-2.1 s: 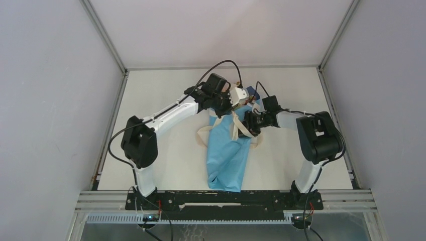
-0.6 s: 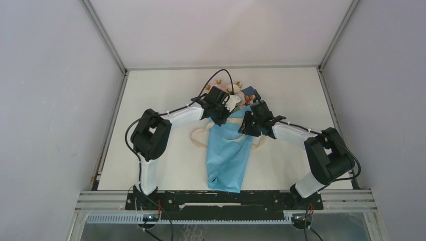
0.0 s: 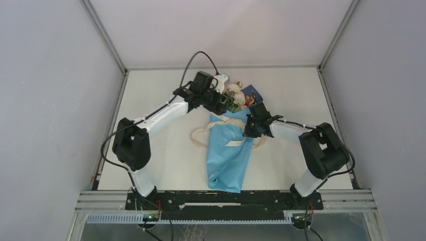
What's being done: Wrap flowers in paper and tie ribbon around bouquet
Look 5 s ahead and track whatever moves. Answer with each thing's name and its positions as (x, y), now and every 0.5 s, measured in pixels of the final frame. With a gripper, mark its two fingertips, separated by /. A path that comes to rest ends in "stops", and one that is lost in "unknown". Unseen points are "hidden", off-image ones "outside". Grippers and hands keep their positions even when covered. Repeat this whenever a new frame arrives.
flower bouquet in blue paper: (228, 135) (228, 135) (228, 135) (228, 135) (228, 135) (227, 135) (223, 134) (219, 134) (217, 134) (217, 136) (217, 138)
cream ribbon: (224, 130) (224, 130) (224, 130) (224, 130) (224, 130) (224, 132) (221, 135) (218, 138) (216, 141) (216, 144) (216, 148)
robot's left gripper: (215, 105)/(225, 111) (206, 116)/(216, 112) (210, 117)/(216, 114) (211, 109)/(211, 109) (210, 110)/(210, 110) (210, 114)/(210, 114) (212, 116)/(212, 116) (151, 117)/(151, 117) (110, 149)/(110, 149) (104, 150)/(104, 150) (105, 152)/(105, 152)
robot's right gripper: (244, 135)/(244, 135) (244, 135)/(244, 135) (244, 135)/(244, 135) (244, 135)/(244, 135) (242, 138)/(242, 138) (236, 135)/(236, 135) (235, 135)/(235, 135) (291, 122)/(291, 122) (313, 145)/(313, 145) (318, 148)/(318, 148) (318, 148)/(318, 148)

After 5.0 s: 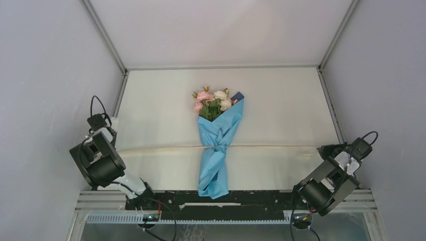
cream ribbon: (216, 148) (214, 141) (213, 138) (213, 138) (215, 142) (221, 146) (225, 146) (230, 146) (234, 145) (239, 145) (238, 144)
robot's left gripper: (105, 151)/(105, 151) (147, 101)/(147, 101) (156, 109)/(156, 109) (154, 109)/(154, 109) (151, 108)/(152, 109) (150, 151)/(162, 163) (185, 137)/(197, 149) (200, 138)/(202, 140) stops
robot's right gripper: (318, 148)/(318, 148) (287, 134)/(296, 140) (219, 139)/(230, 129) (187, 148)/(191, 136) (187, 140)/(187, 140) (198, 135)/(198, 135) (200, 134)/(200, 134) (200, 134)/(200, 134) (225, 121)/(235, 122) (287, 123)/(298, 130) (288, 131)/(291, 133)

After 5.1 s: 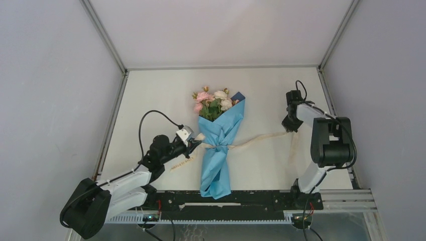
cream ribbon: (238, 144) (217, 144) (201, 144) (204, 146) (205, 148) (205, 148) (205, 148) (201, 147) (194, 146) stops
robot's left gripper: (201, 141)/(201, 141) (204, 144)/(204, 144) (204, 146)/(204, 146) (204, 146)/(204, 146) (203, 146)/(203, 146) (203, 147)/(203, 147) (203, 147)/(203, 147) (200, 142)/(206, 154) (159, 125)/(167, 129) (161, 136)/(170, 140) (166, 138)/(166, 138)
robot's right gripper: (290, 131)/(290, 131) (240, 98)/(240, 98) (174, 123)/(179, 120) (204, 126)/(213, 121) (198, 145)/(203, 142) (198, 147)/(204, 143) (200, 150)/(205, 147) (206, 142)/(206, 142) (208, 139)/(208, 139) stops

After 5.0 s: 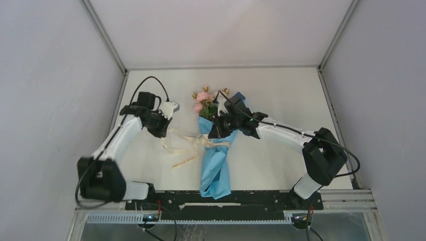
cream ribbon: (193, 145) (203, 150) (214, 152) (219, 153) (221, 153) (219, 151) (219, 151) (219, 151) (218, 152) stops
robot's left gripper: (166, 136)/(166, 136) (205, 151)/(205, 151) (244, 150)/(244, 150) (254, 153)/(252, 164) (220, 132)/(222, 149) (199, 125)/(210, 135) (210, 129)/(213, 132) (210, 133)/(210, 133) (207, 129)/(207, 129) (204, 134)/(204, 134) (205, 134)/(205, 134)
robot's right gripper: (209, 136)/(209, 136) (211, 130)/(211, 130) (216, 124)/(216, 124) (217, 123)/(217, 123) (214, 126)/(214, 126) (211, 129)/(211, 129) (210, 129)/(210, 129) (219, 127)/(221, 126) (213, 143)/(217, 141) (216, 139)/(216, 139) (217, 142)/(217, 142)

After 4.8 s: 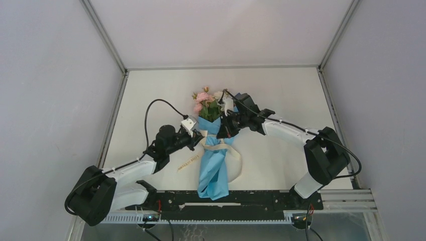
flower bouquet in blue paper: (216, 140) (216, 140) (214, 144) (212, 147) stops
cream ribbon: (216, 152) (216, 152) (214, 156) (213, 158) (212, 158) (212, 159) stops
robot's left gripper: (205, 134)/(205, 134) (205, 133)/(205, 133) (205, 132)/(205, 132) (204, 133)/(204, 133) (203, 134)/(203, 134) (203, 134)/(203, 134) (198, 136)/(198, 136) (186, 137)/(194, 138) (193, 141)/(198, 146) (200, 152)/(200, 160) (198, 154)/(197, 159)
robot's right gripper: (217, 137)/(217, 137) (218, 133)/(223, 131) (219, 140)/(219, 140) (209, 143)/(209, 143) (215, 138)/(216, 138) (209, 147)/(209, 146) (206, 150)/(207, 149) (206, 153)/(207, 152) (207, 150)/(208, 149) (205, 153)/(209, 151) (205, 153)/(208, 151)

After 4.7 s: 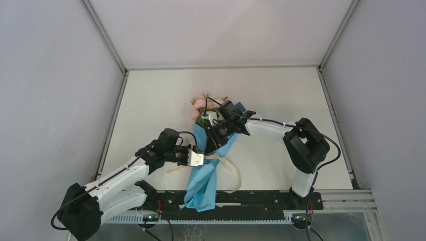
robot's left gripper: (199, 153)/(198, 160) (197, 157)/(197, 157) (201, 151)/(201, 151) (202, 154)/(202, 154) (202, 155)/(201, 155) (199, 157)/(198, 161) (200, 153)/(200, 154) stops
robot's right gripper: (205, 154)/(209, 151) (207, 149)/(210, 148) (213, 141)/(215, 141) (211, 155)/(211, 154) (206, 159)/(207, 159) (201, 156)/(202, 155) stops

